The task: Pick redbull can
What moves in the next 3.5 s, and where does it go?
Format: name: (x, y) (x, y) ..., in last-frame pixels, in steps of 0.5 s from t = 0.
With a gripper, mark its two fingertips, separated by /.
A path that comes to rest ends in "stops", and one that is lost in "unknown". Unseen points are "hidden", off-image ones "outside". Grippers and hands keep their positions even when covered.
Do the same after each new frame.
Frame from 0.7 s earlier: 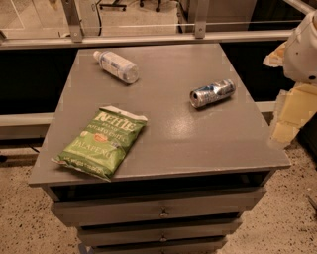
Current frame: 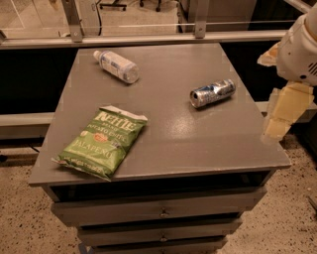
silver and blue Red Bull can: (212, 94) (212, 94) (212, 94) (212, 93) (211, 92) (210, 90) (205, 84) (196, 77)
robot gripper with yellow fingers: (268, 141)/(259, 62) (246, 125)/(241, 56) (230, 115)/(227, 55) (219, 109)/(217, 59) (211, 106)/(211, 69) (203, 102)/(205, 78) (195, 95)/(198, 75) (189, 86)/(190, 66)

